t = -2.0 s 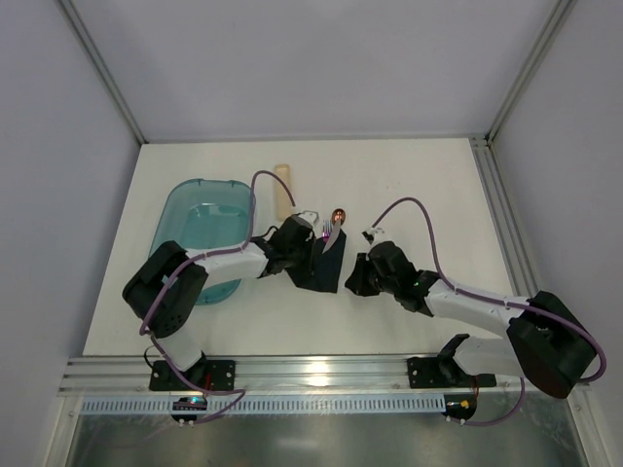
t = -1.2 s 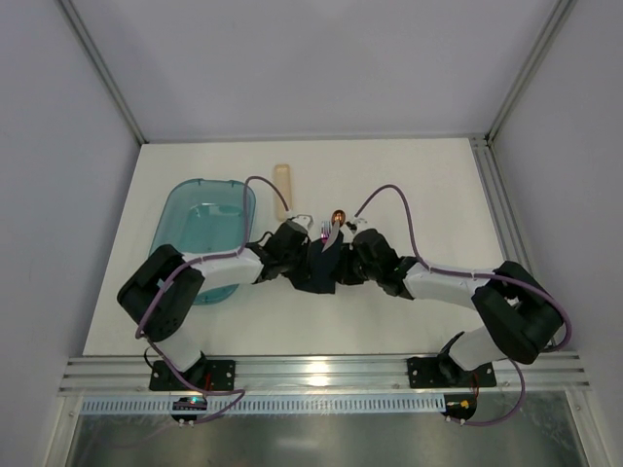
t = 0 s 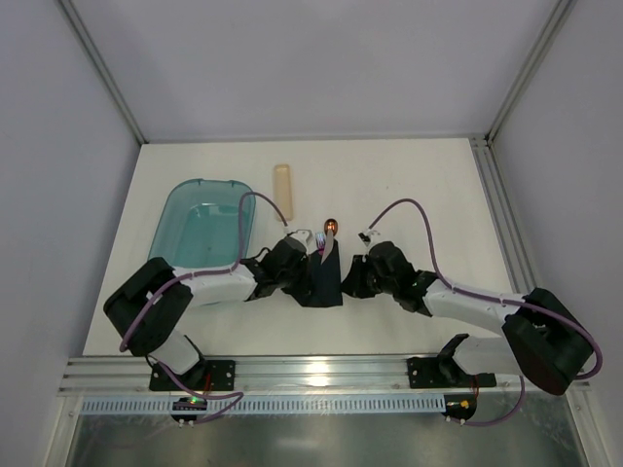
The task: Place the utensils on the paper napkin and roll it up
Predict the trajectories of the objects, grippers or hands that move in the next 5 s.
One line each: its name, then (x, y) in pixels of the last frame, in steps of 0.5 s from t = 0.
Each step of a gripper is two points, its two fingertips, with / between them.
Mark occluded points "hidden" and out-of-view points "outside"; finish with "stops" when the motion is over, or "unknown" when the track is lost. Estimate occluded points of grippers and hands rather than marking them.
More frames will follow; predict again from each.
robot's left gripper: (313, 288)/(313, 288) (312, 289)/(313, 289) (312, 289)/(312, 289) (304, 285)/(310, 286) (322, 287)/(322, 287) (319, 301)/(319, 301) (310, 304)/(311, 304) (296, 301)/(301, 302) (292, 284)/(305, 286) (300, 288)/(311, 291) (308, 277)/(315, 278)
robot's right gripper: (340, 288)/(342, 287) (340, 295)/(342, 295) (330, 292)/(331, 292) (326, 298)/(328, 297) stops

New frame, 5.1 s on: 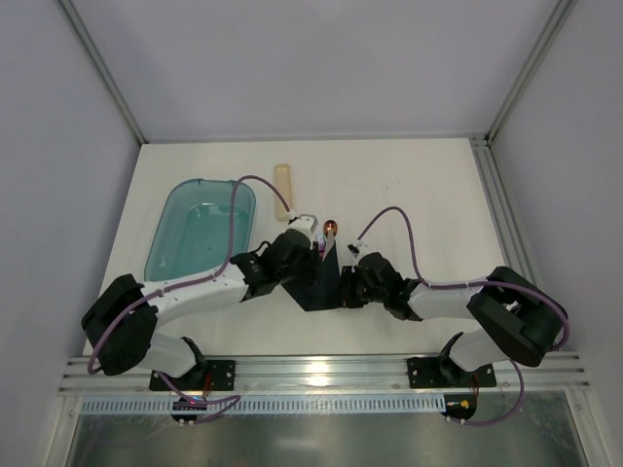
robot's left gripper: (314, 272)/(321, 273) (311, 286)/(314, 287) (316, 284)/(319, 285) (316, 284)/(319, 284) (316, 284)/(319, 284) (317, 284)/(319, 284) (317, 284)/(319, 284) (316, 284)/(318, 284) (289, 286)/(300, 286) (289, 287)/(303, 286) (302, 291)/(315, 290)
robot's right gripper: (328, 299)/(330, 299) (328, 300)/(330, 300) (320, 263)/(320, 263) (319, 239)/(319, 239) (320, 237)/(320, 237) (318, 235)/(318, 235) (324, 267)/(324, 267) (326, 272)/(326, 272) stops

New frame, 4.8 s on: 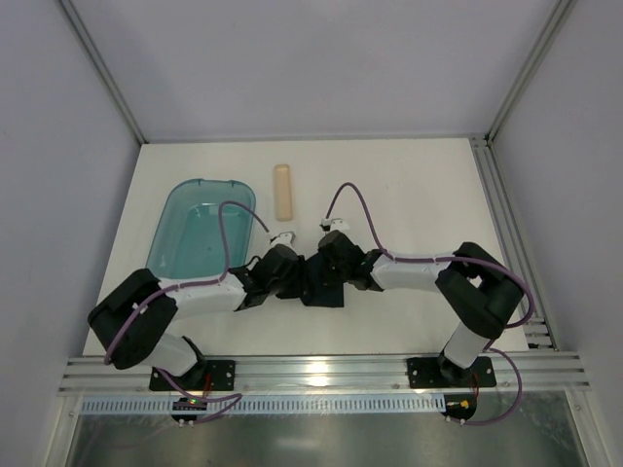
robot's left gripper: (301, 288)/(313, 287) (302, 289)/(314, 288) (289, 287)/(303, 286) (284, 279)/(301, 278) (294, 291)/(310, 290) (300, 287)/(315, 285) (297, 283)/(309, 282) (307, 284)/(307, 284) (317, 278)/(317, 278) (323, 278)/(323, 278) (323, 281)/(323, 281)

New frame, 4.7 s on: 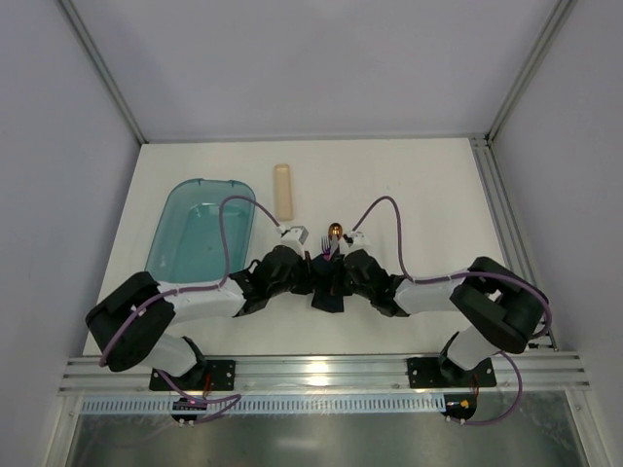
robot's left gripper: (323, 279)/(323, 279) (325, 281)/(325, 281) (333, 280)/(333, 280) (340, 277)/(340, 277) (342, 279)/(342, 279) (346, 278)/(346, 278) (348, 277)/(348, 277) (348, 277)/(349, 277) (345, 275)/(348, 275) (327, 252)/(333, 253) (329, 278)/(332, 279)
robot's right gripper: (323, 281)/(323, 281) (327, 291)/(327, 291) (326, 292)/(326, 292) (336, 295)/(336, 295) (336, 299)/(336, 299) (339, 299)/(344, 299) (336, 301)/(347, 299) (326, 299)/(342, 294) (339, 297)/(340, 297) stops

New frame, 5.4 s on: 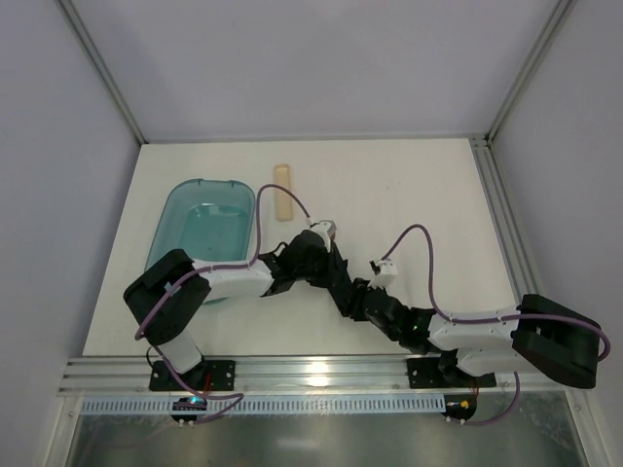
robot's left gripper: (340, 279)/(343, 279) (346, 278)/(348, 278) (342, 278)/(344, 278) (346, 277)/(348, 277) (347, 276)/(350, 276) (349, 277)/(351, 277) (349, 277)/(351, 277) (349, 277)/(351, 277) (346, 276)/(348, 277) (347, 275)/(349, 276) (330, 258)/(336, 258)
robot's right gripper: (336, 297)/(347, 297) (329, 292)/(347, 291) (332, 292)/(348, 291) (335, 292)/(343, 292) (335, 294)/(352, 293) (331, 297)/(351, 294) (325, 295)/(346, 291) (321, 301)/(343, 295) (329, 298)/(346, 293) (338, 297)/(344, 295) (348, 298)/(349, 298)

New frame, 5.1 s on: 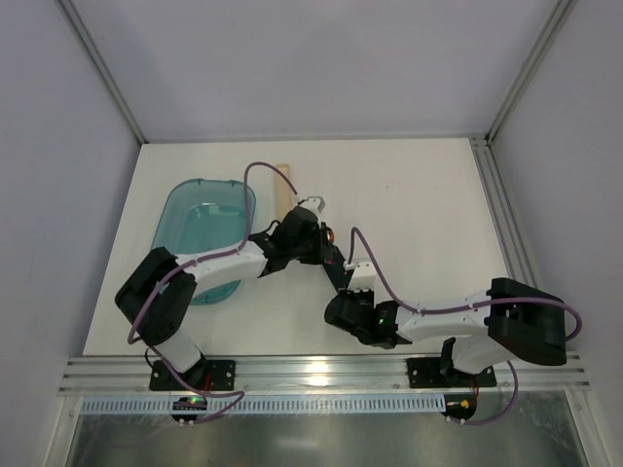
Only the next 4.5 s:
robot's left gripper: (326, 256)/(332, 256) (314, 279)/(319, 280) (333, 278)/(336, 279) (341, 278)/(344, 278) (346, 276)/(349, 276) stops
robot's right gripper: (348, 298)/(349, 298) (346, 295)/(346, 295) (345, 294)/(345, 294) (342, 292)/(346, 293) (343, 295)/(349, 295) (346, 295)/(357, 295) (340, 286)/(344, 286) (330, 291)/(333, 290) (341, 298)/(345, 297) (345, 298)/(348, 297)

